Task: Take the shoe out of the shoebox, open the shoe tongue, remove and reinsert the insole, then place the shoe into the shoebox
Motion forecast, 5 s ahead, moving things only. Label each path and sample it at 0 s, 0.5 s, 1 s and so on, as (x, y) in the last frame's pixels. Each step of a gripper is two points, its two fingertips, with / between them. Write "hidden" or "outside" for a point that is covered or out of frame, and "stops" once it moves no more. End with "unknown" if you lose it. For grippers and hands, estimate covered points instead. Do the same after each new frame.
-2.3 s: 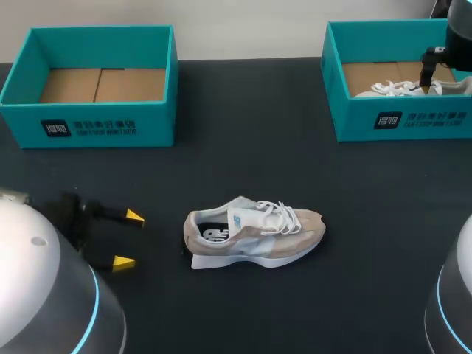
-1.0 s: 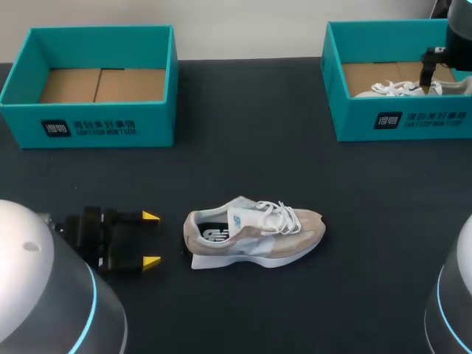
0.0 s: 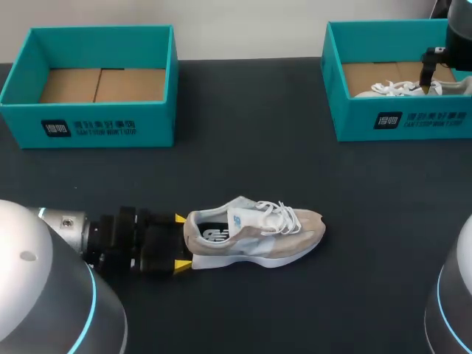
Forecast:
robot's left gripper: (190, 230)/(191, 265) (203, 227)/(204, 263) (210, 230)/(213, 263) stops
robot's right gripper: (426, 96)/(468, 99) (426, 96)/(468, 99) (426, 96)/(468, 99) (426, 96)/(468, 99) (426, 96)/(468, 99) (405, 114)/(448, 119) (350, 152)/(393, 157) (321, 166)/(365, 173) (308, 176)/(352, 184) (262, 194)/(308, 197) (237, 205)/(281, 203)

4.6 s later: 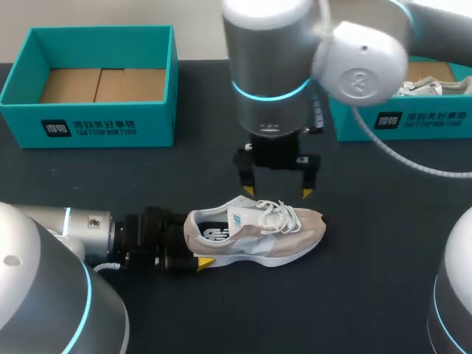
robot's right gripper: (256, 196)/(302, 198) (233, 208)/(277, 205) (219, 221)/(261, 214) (226, 233)/(265, 223) (246, 230)/(281, 216) (264, 223)/(286, 212) (282, 216)/(283, 215) (300, 216)/(302, 215) (301, 229)/(322, 223) (305, 230)/(342, 218) (290, 191)/(329, 178)

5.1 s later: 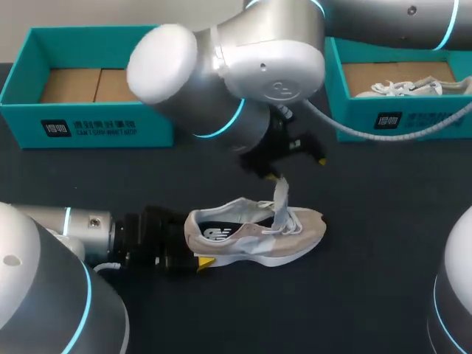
robot's right gripper: (281, 180)/(321, 167) (243, 163)/(265, 149) (249, 158)/(250, 158) (250, 169)/(250, 169) (238, 199)/(238, 199) (237, 222)/(237, 222) (236, 231)/(236, 231) (235, 231)/(236, 222) (233, 240)/(234, 235) (237, 233)/(237, 232) (247, 223)/(247, 222)

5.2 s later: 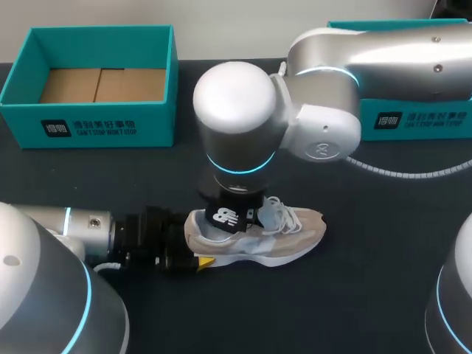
black insole with white logo: (254, 226) (246, 219) (230, 212) (221, 210) (220, 211) (220, 211) (217, 205) (207, 190) (198, 175) (202, 160) (216, 146)
robot's right gripper: (250, 220)/(250, 219) (239, 209)/(240, 208) (218, 201)/(218, 201) (205, 205)/(206, 200) (210, 202)/(208, 190) (207, 214)/(203, 203) (202, 222)/(198, 215) (194, 214)/(193, 214) (170, 169)/(170, 168) (178, 125)/(178, 124) (207, 114)/(207, 114)

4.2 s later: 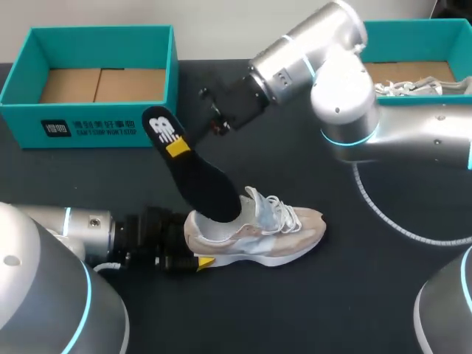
black insole with white logo: (194, 169) (208, 154) (221, 140) (232, 131) (240, 128) (253, 121) (265, 122) (269, 139) (273, 154) (276, 163) (277, 162)
robot's right gripper: (169, 156)/(169, 155) (189, 117)/(189, 116) (210, 115)/(211, 114) (209, 108)/(210, 108) (225, 103)/(225, 103) (234, 94)/(234, 94) (247, 93)/(247, 93) (251, 112)/(251, 112) (254, 124)/(254, 124) (256, 133)/(256, 133) (256, 132)/(256, 132)

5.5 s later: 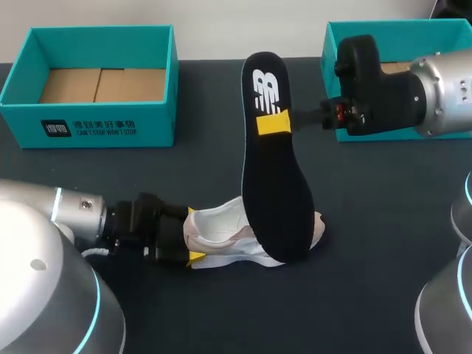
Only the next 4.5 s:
robot's left gripper: (202, 225)/(204, 258) (198, 222)/(199, 255) (197, 214)/(197, 247) (198, 208)/(198, 240) (201, 207)/(198, 239) (205, 204)/(203, 239) (215, 190)/(218, 224) (231, 191)/(238, 221) (242, 209)/(245, 222) (246, 219)/(246, 220)

